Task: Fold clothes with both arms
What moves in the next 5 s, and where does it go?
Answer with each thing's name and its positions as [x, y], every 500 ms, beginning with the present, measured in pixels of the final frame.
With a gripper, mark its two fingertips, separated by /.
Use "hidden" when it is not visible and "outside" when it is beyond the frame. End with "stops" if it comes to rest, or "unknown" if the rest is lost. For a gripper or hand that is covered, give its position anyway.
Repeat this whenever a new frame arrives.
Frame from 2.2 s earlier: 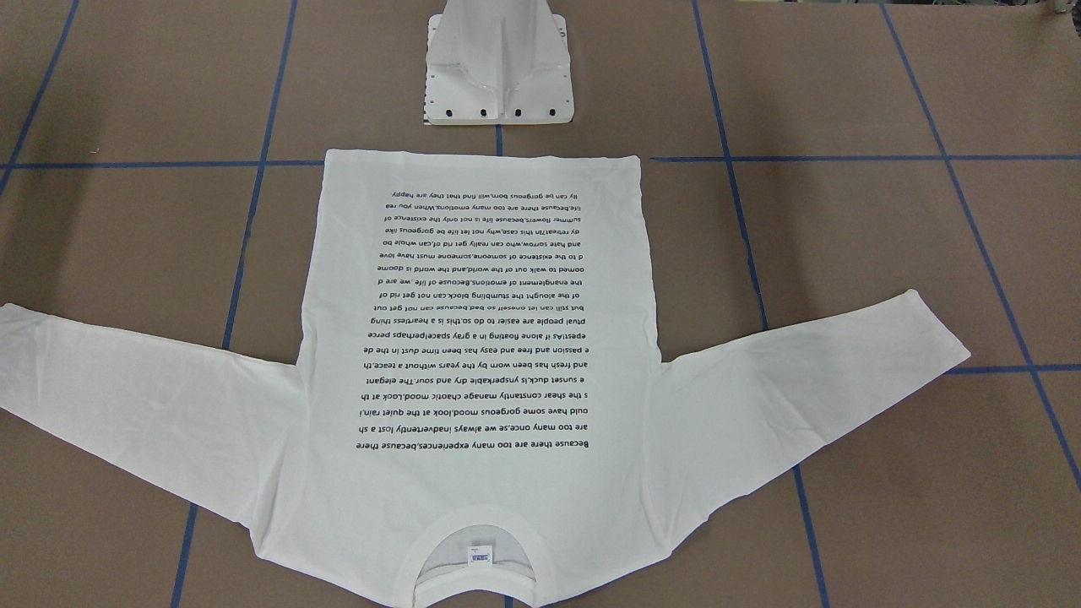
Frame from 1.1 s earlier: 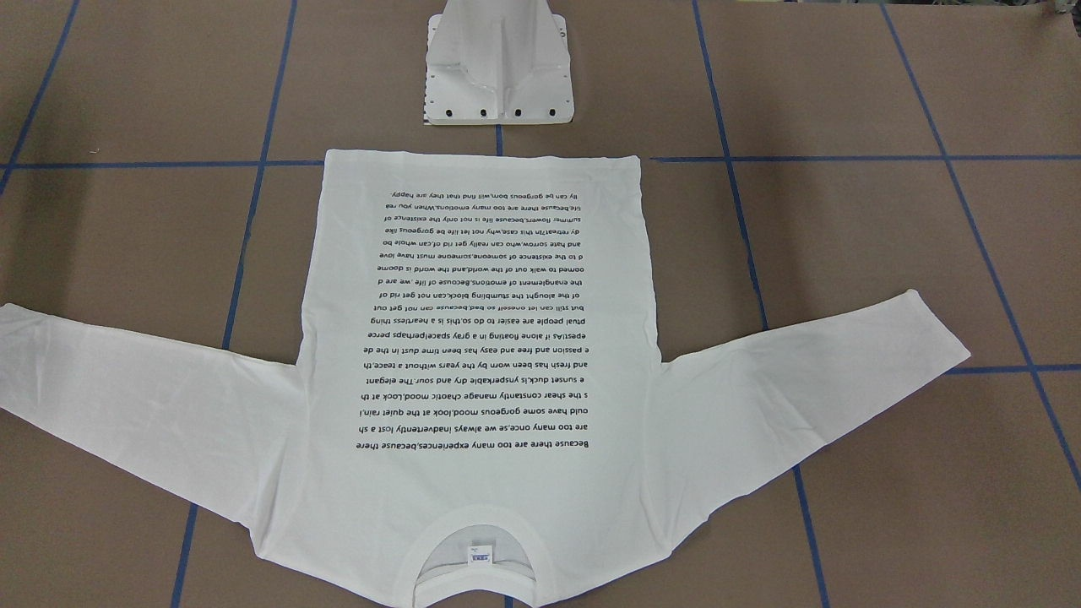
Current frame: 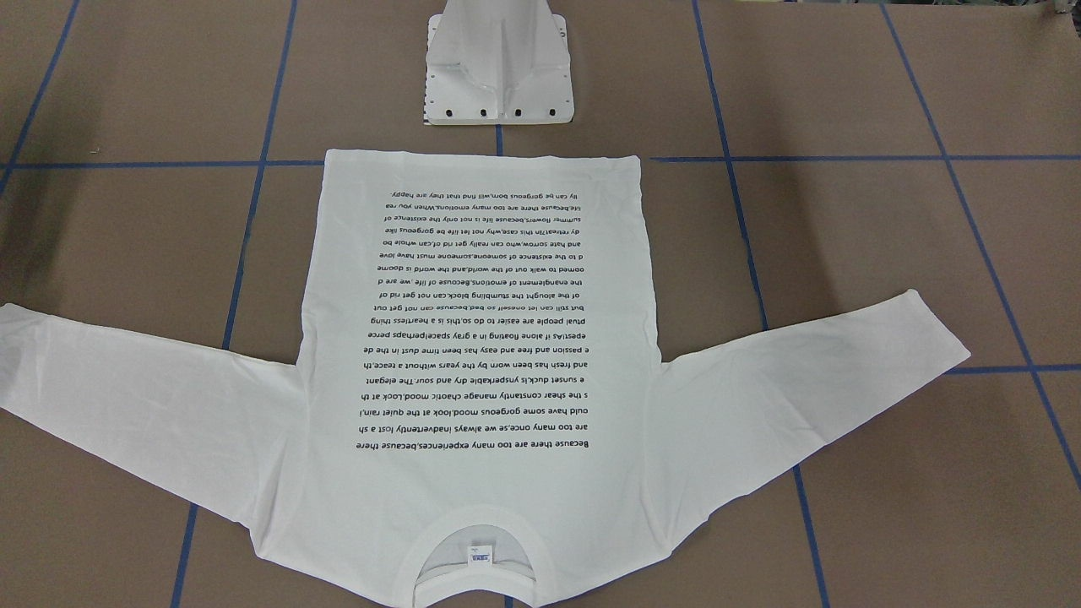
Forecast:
white long-sleeve printed shirt: [476, 385] [476, 385] [476, 385] [476, 385] [476, 385] [476, 385] [476, 385] [478, 385] [487, 387] [509, 386] [522, 385]
robot's right gripper: outside outside [2, 326]/outside [9, 329]/outside [13, 331]/outside [6, 338]/outside [11, 343]/[8, 344] [27, 337]/[24, 339] [140, 341]/[137, 342] [352, 309]/[349, 311] [484, 303]/[481, 305]

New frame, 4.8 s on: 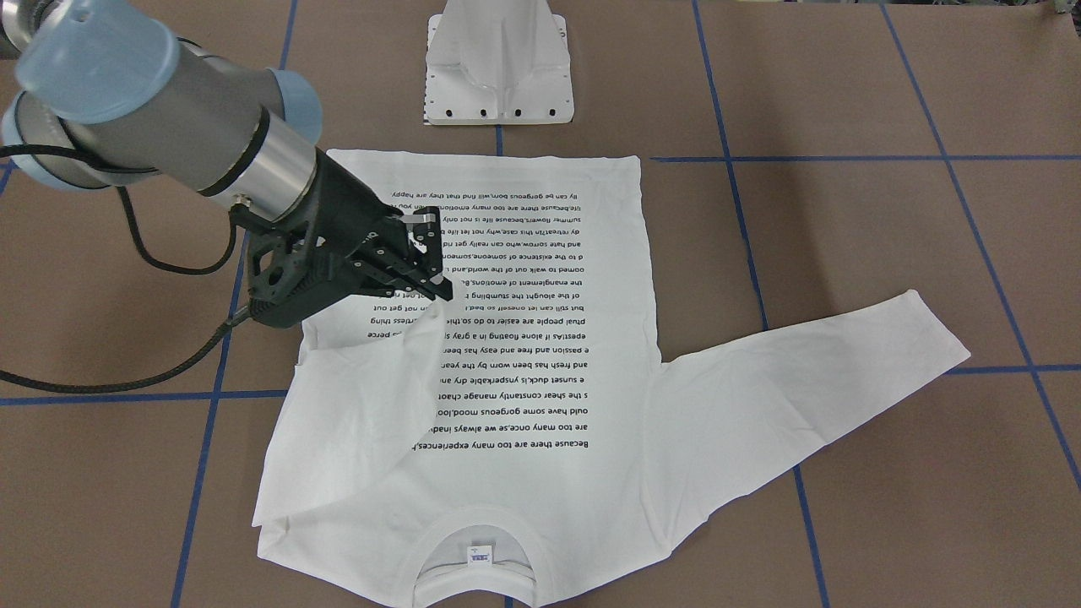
robot's left gripper: outside outside outside outside outside outside/[1073, 273] [1020, 297]/[965, 301] [992, 322]/[943, 330] [967, 337]/[922, 344] [953, 341]/[923, 345] [949, 340]/[929, 343]
robot's right gripper: [445, 296]/[441, 298] [505, 319]/[501, 320] [556, 319]/[552, 320] [597, 336]/[589, 338] [631, 331]/[583, 345] [620, 336]/[556, 349] [548, 350]/[478, 358] [398, 330]/[325, 342] [350, 315]/[277, 329] stops

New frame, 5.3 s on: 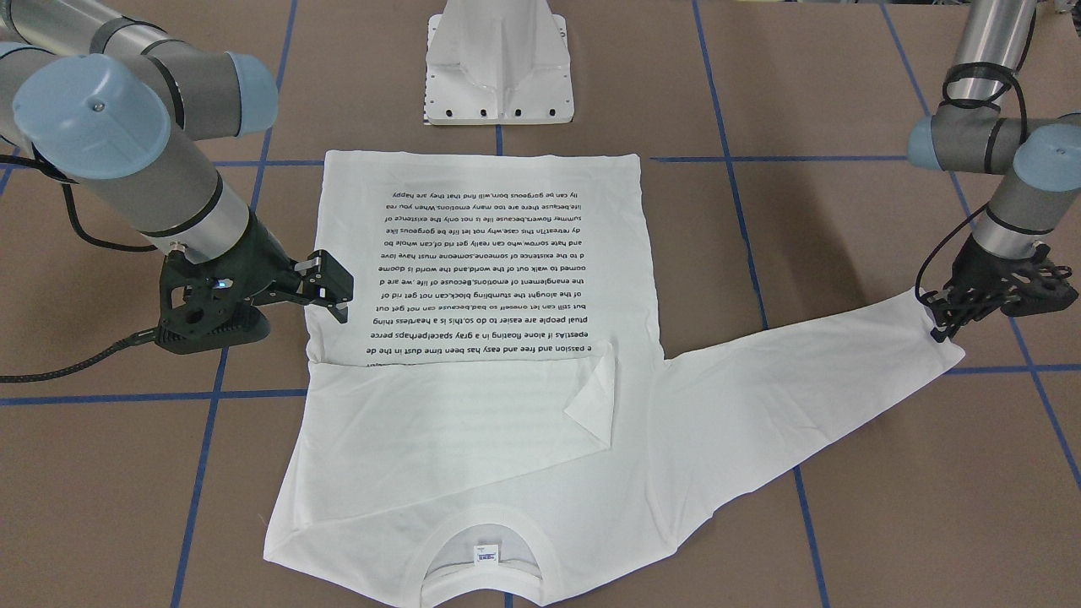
white long-sleeve printed shirt: [525, 383] [523, 384] [516, 385] [502, 385] [480, 380] stops
robot's left gripper: [946, 339]/[930, 342] [918, 330]/[917, 330] [843, 338]/[841, 338] [700, 324]/[699, 324] [529, 244]/[527, 244] [451, 238]/[449, 238] [397, 289]/[396, 289] [370, 264]/[350, 264] [407, 244]/[345, 241] [522, 221]/[462, 214] [627, 206]/[567, 195]
robot's right gripper: [343, 318]/[269, 331] [325, 322]/[251, 335] [248, 313]/[174, 327] [130, 299]/[54, 313] [72, 293]/outside [67, 298]/outside [69, 298]/outside [80, 294]/[7, 308] [96, 291]/[24, 306] [205, 281]/[142, 291] [291, 229]/[235, 235]

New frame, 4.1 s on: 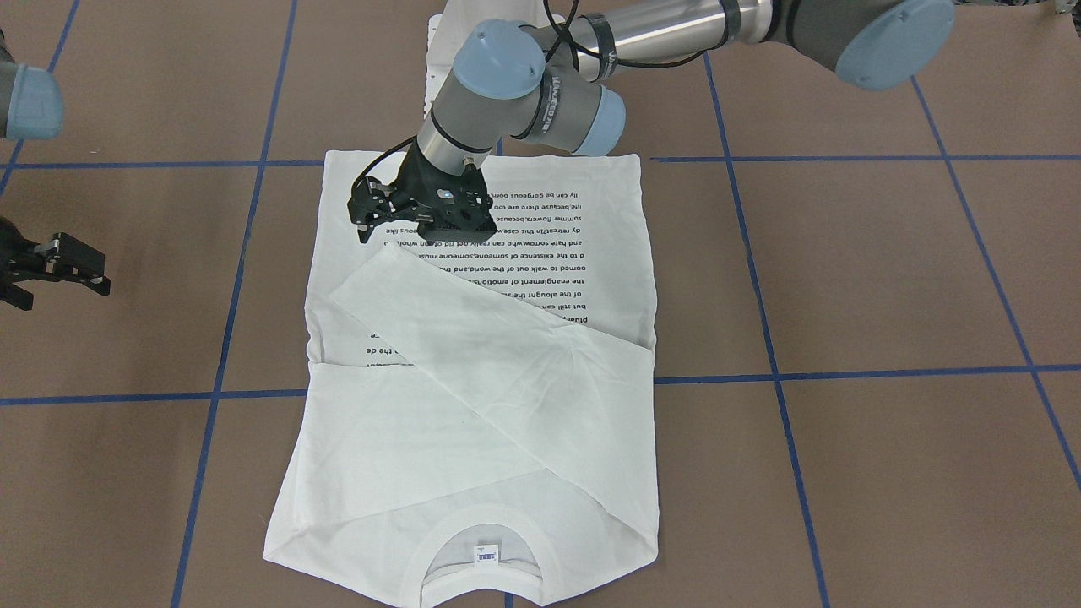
robot's left gripper: [418, 242]/[357, 239] [544, 218]/[483, 210] [638, 202]/[579, 190] [663, 194]/[604, 182] [665, 194]/[605, 182] [664, 193]/[605, 181] [662, 191]/[602, 178] [660, 190]/[601, 177] [666, 191]/[609, 184] [659, 162]/[609, 162] [648, 155]/[607, 157]
robot's right gripper: [106, 290]/[35, 304] [224, 277]/[163, 286] [302, 217]/[247, 223] [354, 174]/[303, 178] [354, 166]/[308, 168] [355, 165]/[315, 167] [352, 166]/[321, 167] [344, 161]/[341, 161] stops

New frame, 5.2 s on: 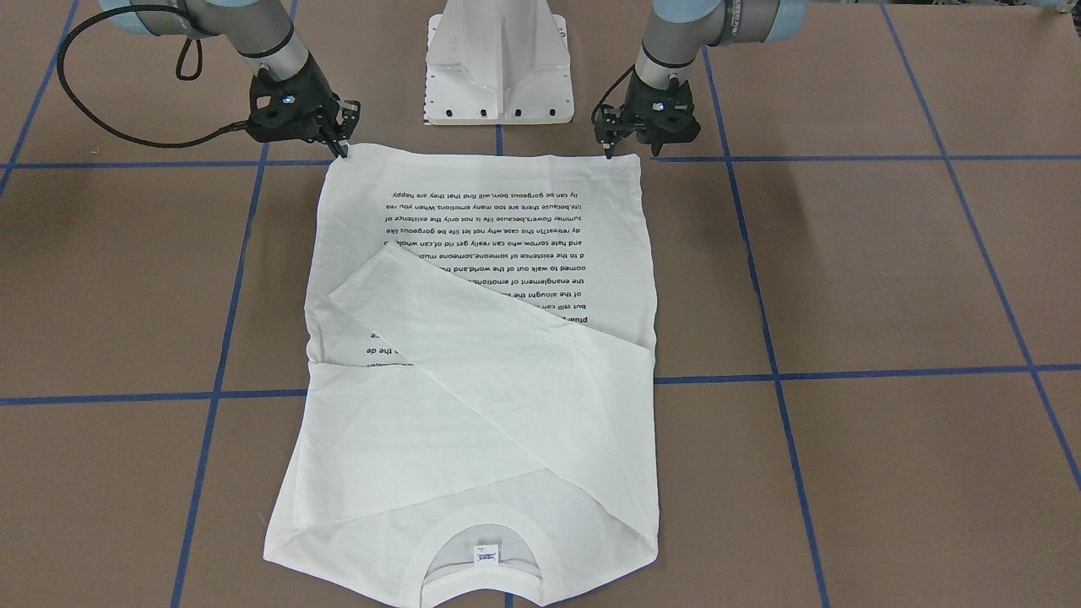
white long-sleeve printed shirt: [475, 380] [475, 380] [475, 380] [475, 380] [474, 382] [473, 384] [473, 392] [471, 417] [470, 442] [471, 450] [473, 454]
robot's left gripper: [646, 156]/[606, 158] [645, 159]/[609, 161] [646, 161]/[613, 164] [624, 162]/[620, 163] [603, 153]/[601, 153] [625, 170]/[623, 170] [646, 210]/[644, 210] [654, 298]/[652, 298] [652, 376]/[649, 377] [655, 443]/[653, 443] [669, 481]/[667, 482]
robot's right gripper: [344, 155]/[342, 155] [341, 156]/[339, 156] [339, 157]/[337, 158] [337, 158]/[335, 158] [332, 161]/[330, 162] [310, 173]/[308, 173] [286, 209]/[284, 209] [242, 281]/[240, 281] [250, 362]/[248, 362] [244, 426]/[242, 425] [252, 488]/[249, 487]

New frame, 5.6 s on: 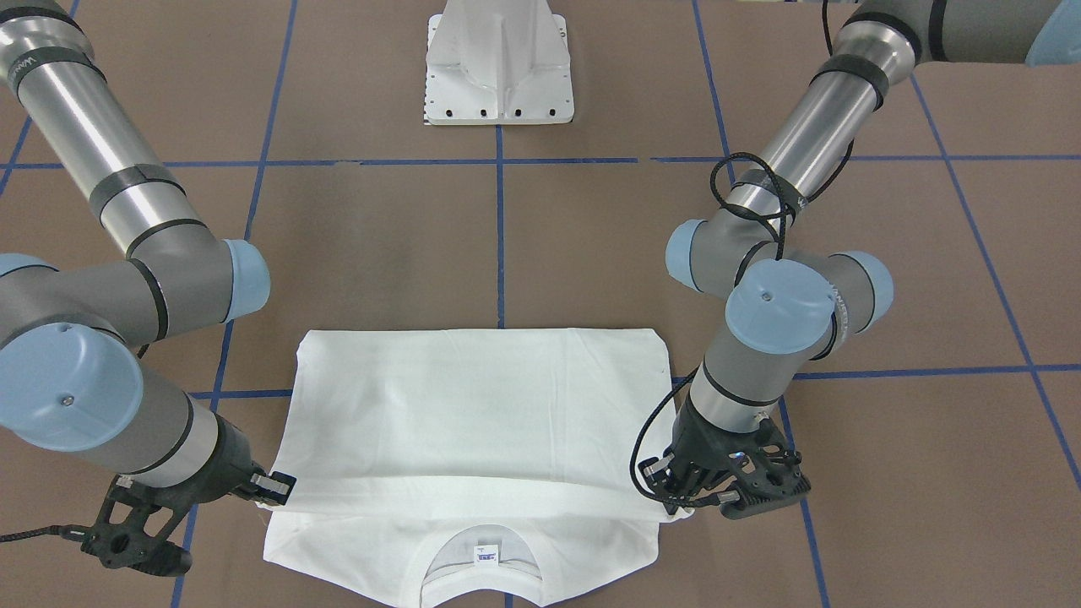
white long-sleeve printed shirt: [475, 459] [475, 459] [475, 459] [475, 459] [475, 459] [475, 459] [475, 459] [475, 459] [439, 409] [384, 332] [340, 270]
robot's left gripper: [671, 508]/[669, 509] [668, 510]/[664, 511] [703, 496]/[644, 509] [715, 455]/[649, 468] [714, 449]/[648, 462] [716, 448]/[650, 462] [716, 449]/[650, 462] [717, 448]/[651, 462] [720, 443]/[655, 455] [725, 413]/[659, 422] [703, 362]/[636, 370]
robot's right gripper: [274, 497]/[271, 497] [288, 496]/[271, 491] [309, 464]/[248, 456] [331, 351]/[271, 349] [339, 328]/[285, 326] [333, 340]/[285, 338] [337, 344]/[292, 343] [328, 346]/[320, 346] [323, 334]/[320, 334] [277, 234]/[274, 234] [290, 97]/[287, 98]

